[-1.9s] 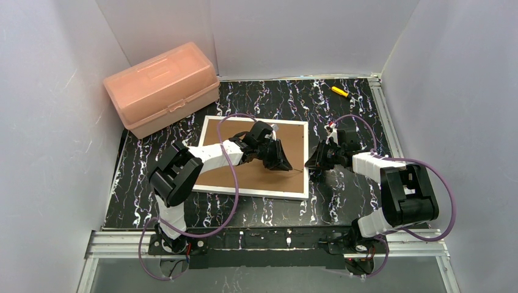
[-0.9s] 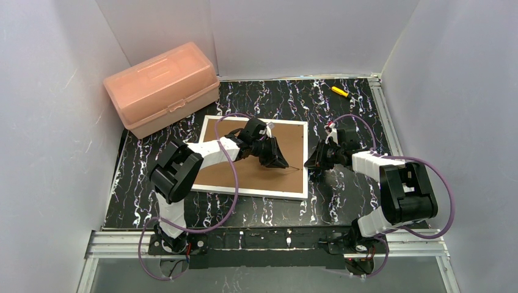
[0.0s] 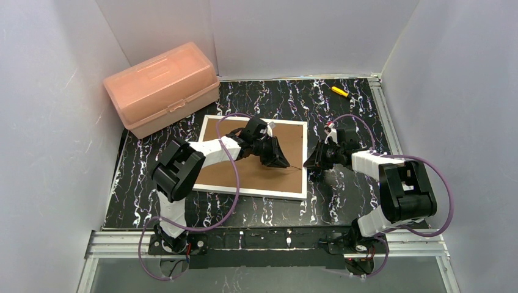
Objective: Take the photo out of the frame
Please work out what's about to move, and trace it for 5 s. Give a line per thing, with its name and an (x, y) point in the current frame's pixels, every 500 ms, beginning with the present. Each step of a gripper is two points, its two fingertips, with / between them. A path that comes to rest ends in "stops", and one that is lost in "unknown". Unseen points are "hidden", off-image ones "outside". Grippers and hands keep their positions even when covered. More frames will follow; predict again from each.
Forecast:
thin screwdriver: (284, 165) (284, 165) (284, 165) (284, 165) (284, 165) (287, 164) (290, 162) (293, 161) (297, 160) stops
robot's left gripper: (289, 167)/(290, 166) (288, 168)/(289, 167) (288, 168)/(289, 167) (288, 168)/(289, 167) (288, 167)/(289, 167) (289, 168)/(290, 167) (291, 167)/(292, 166) (298, 166)/(299, 166) (302, 164)/(304, 164) stops

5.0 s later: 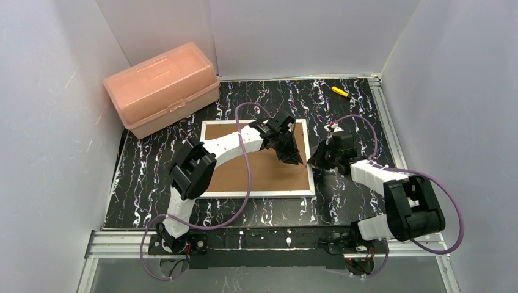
white picture frame: (255, 157) (253, 158) (251, 158) (248, 162) (245, 166) stops
thin screwdriver: (298, 159) (282, 158) (266, 156) (263, 151) (264, 146) (269, 143) (272, 145) (275, 143) (277, 143) stops
robot's left gripper: (303, 164)/(304, 164) (279, 169)/(280, 168) (268, 158)/(269, 158) (260, 154)/(261, 153) (267, 149)/(268, 149) (275, 144)/(276, 143) (277, 148)/(277, 148) (280, 145)/(280, 144) (282, 146)/(283, 145) stops
robot's right gripper: (307, 161)/(310, 162) (298, 155)/(306, 156) (298, 147)/(308, 149) (299, 152)/(304, 152) (296, 160)/(307, 161) (302, 151)/(307, 154) (300, 145)/(304, 148) stops

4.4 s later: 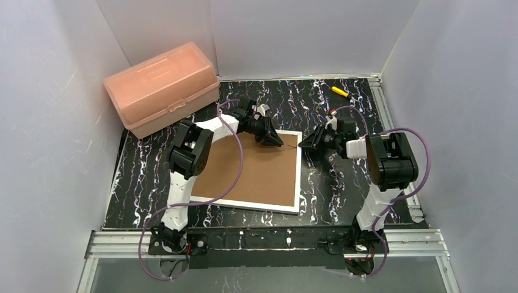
thin screwdriver: (279, 143) (280, 143) (281, 142) (286, 142) (291, 142) (289, 143) (287, 145) (277, 155) (271, 163) stops
robot's left gripper: (283, 146)/(284, 145) (284, 145)/(285, 144) (286, 145)/(287, 145) (292, 145)/(293, 145) (298, 146)/(299, 145) (322, 150)/(323, 149) (300, 149)/(301, 148) (281, 157)/(282, 157) (276, 168)/(277, 168) (282, 170)/(283, 170) (281, 170)/(282, 170)
robot's right gripper: (299, 144)/(302, 146) (299, 144)/(302, 146) (300, 144)/(302, 146) (302, 142)/(305, 144) (304, 141)/(307, 142) (296, 144)/(297, 144) (296, 150)/(297, 150) (297, 151)/(299, 151) (289, 139)/(300, 142) (284, 133)/(294, 137) (284, 142)/(293, 144)

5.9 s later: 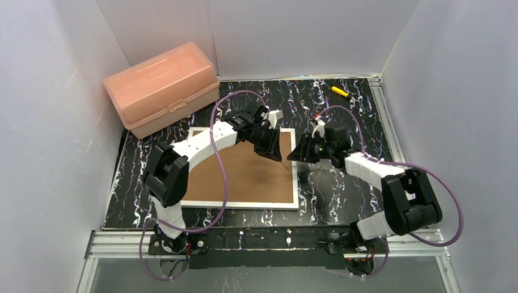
thin screwdriver: (277, 157) (275, 153) (272, 145) (274, 141) (275, 140) (275, 139) (272, 137) (270, 135) (272, 136) stops
robot's left gripper: (281, 161)/(282, 161) (279, 157)/(281, 156) (275, 145)/(277, 144) (278, 143)/(279, 142) (280, 141)/(281, 140) (279, 140)/(280, 139) (278, 138)/(279, 137) (274, 136)/(275, 135) (276, 138)/(277, 137) stops
robot's right gripper: (288, 157)/(294, 158) (291, 153)/(299, 154) (295, 148)/(301, 149) (293, 149)/(298, 151) stops

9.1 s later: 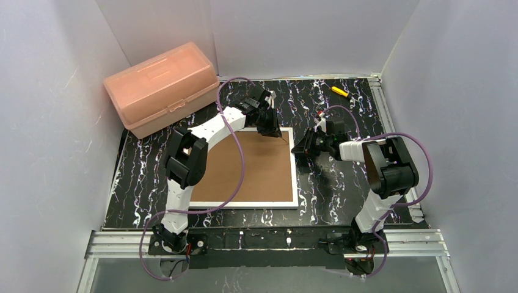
thin screwdriver: (277, 134) (276, 134) (275, 134) (276, 134) (277, 134) (279, 134) (281, 134) (282, 134) (282, 134) (268, 141) (247, 153)
robot's left gripper: (281, 136)/(283, 136) (281, 136)/(282, 136) (280, 137)/(281, 137) (280, 137)/(281, 137) (282, 137)/(283, 137) (284, 138)/(285, 138) (286, 138)/(287, 137) (286, 138)/(287, 138) (287, 141)/(288, 140) (285, 142)/(287, 142) (247, 149)/(249, 149)
robot's right gripper: (292, 150)/(294, 151) (292, 150)/(294, 151) (292, 150)/(294, 151) (292, 150)/(294, 151) (292, 150)/(294, 151) (292, 150)/(294, 151) (291, 150)/(293, 151) (289, 149)/(291, 150) (289, 149)/(291, 150) (289, 150)/(292, 151) (287, 137)/(301, 137)

